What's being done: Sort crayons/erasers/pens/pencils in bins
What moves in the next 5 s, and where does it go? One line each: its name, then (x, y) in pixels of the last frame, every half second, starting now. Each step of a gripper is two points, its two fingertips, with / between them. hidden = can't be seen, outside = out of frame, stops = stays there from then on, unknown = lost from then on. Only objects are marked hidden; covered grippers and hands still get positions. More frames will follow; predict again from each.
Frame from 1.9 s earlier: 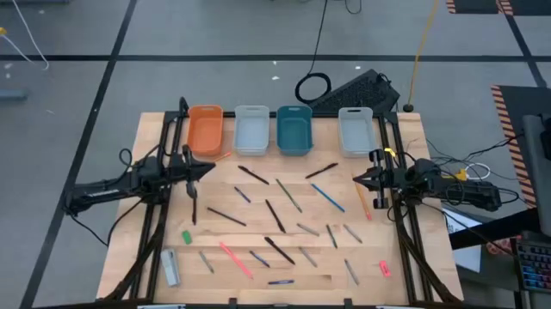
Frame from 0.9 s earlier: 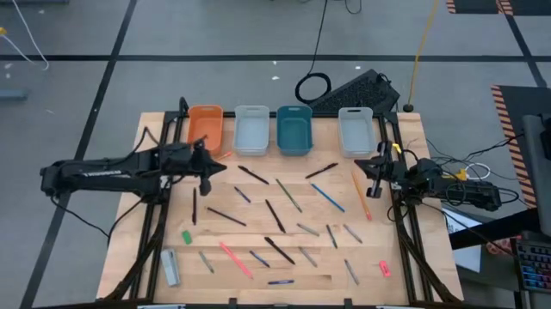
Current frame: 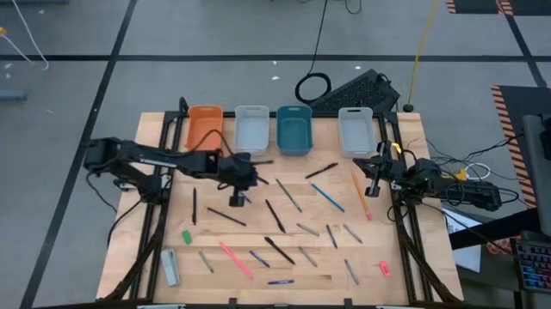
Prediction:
black pen: (275, 216) (275, 216) (275, 216) (275, 216) (275, 216) (275, 215) (275, 215) (272, 211) (265, 177) (257, 137) (252, 127)
robot's left gripper: (258, 186)/(258, 186) (268, 204)/(267, 206) (275, 205)/(271, 212) (271, 206)/(267, 213) (261, 207)/(259, 210) (262, 208)/(260, 212) (263, 208)/(261, 213) (260, 208)/(259, 209) (258, 182)/(258, 184) (249, 136)/(250, 136) (244, 134)/(245, 134)

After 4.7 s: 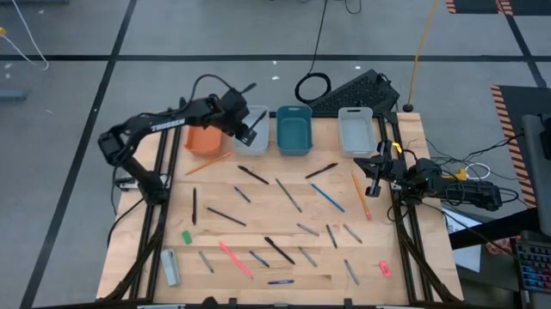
robot's left gripper: (246, 133)/(247, 134) (244, 135)/(245, 135) (246, 136)/(247, 136) (245, 136)/(247, 137) (243, 135)/(247, 137) (246, 123)/(246, 123) (256, 143)/(256, 144) (253, 155)/(253, 155) stops
robot's right gripper: (352, 162)/(352, 162) (352, 162)/(352, 162) (352, 162)/(352, 162) (352, 162)/(352, 162) (352, 162)/(352, 162) (352, 162)/(352, 162) (348, 157)/(348, 157) (340, 161)/(340, 161) (334, 164)/(334, 164) (332, 171)/(332, 171) (330, 184)/(333, 181)

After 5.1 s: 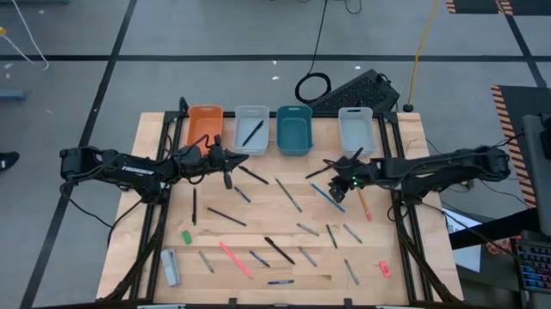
blue pencil: (327, 197) (327, 197) (327, 197) (328, 196) (328, 195) (328, 190) (334, 164) (355, 131) (359, 130) (357, 133) (355, 134)
robot's right gripper: (326, 185)/(330, 181) (324, 191)/(328, 186) (325, 197)/(329, 192) (327, 197)/(329, 194) (328, 198)/(329, 197) (326, 195)/(326, 194) (333, 157)/(334, 156) (356, 130)/(357, 129) stops

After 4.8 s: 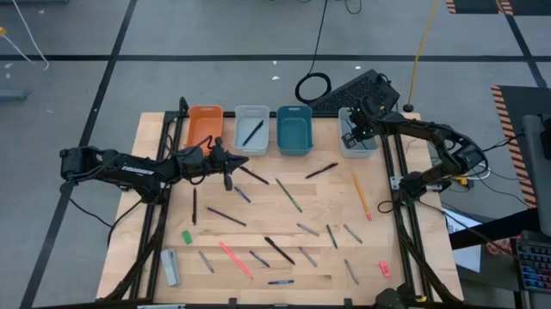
robot's right gripper: (354, 134)/(355, 133) (354, 125)/(359, 121) (348, 124)/(348, 124) (338, 151)/(338, 151) (344, 170)/(344, 170) (348, 174)/(348, 174) (357, 189)/(357, 189) (360, 198)/(363, 197) stops

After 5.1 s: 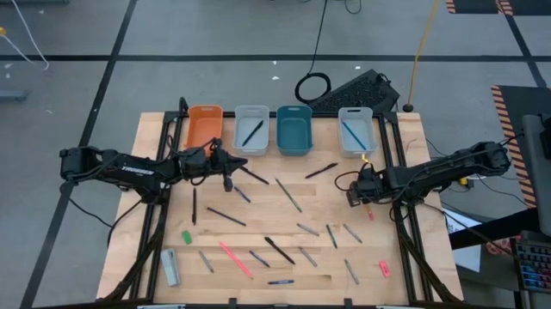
orange pencil: (363, 196) (334, 186) (318, 150) (309, 119) (303, 115) (299, 122) (295, 125) (293, 127) stops
robot's right gripper: (362, 200)/(363, 199) (329, 192)/(330, 192) (320, 143)/(320, 143) (308, 116)/(308, 116) (302, 119)/(303, 119) (298, 126)/(298, 125) (294, 131)/(295, 130) (293, 130)/(294, 130) (293, 129)/(296, 127) (306, 136)/(306, 136) (322, 151)/(322, 151)

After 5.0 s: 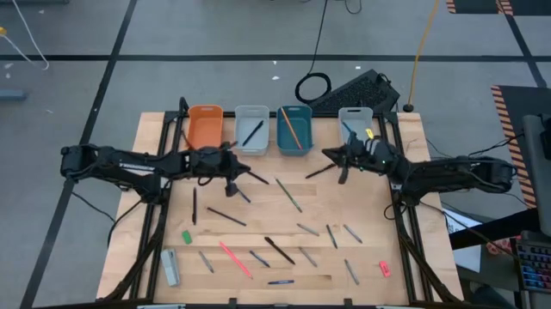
green eraser: (187, 237) (187, 237) hidden hidden hidden hidden hidden hidden hidden hidden (199, 129)
robot's left gripper: (251, 169)/(251, 170) (233, 182)/(234, 183) (202, 224)/(202, 225) (194, 229)/(192, 236) (188, 233)/(182, 243) (189, 236)/(184, 243) (186, 236)/(184, 240) (202, 219)/(201, 223) (221, 171)/(222, 175) (202, 127)/(205, 129) (202, 119)/(202, 119)

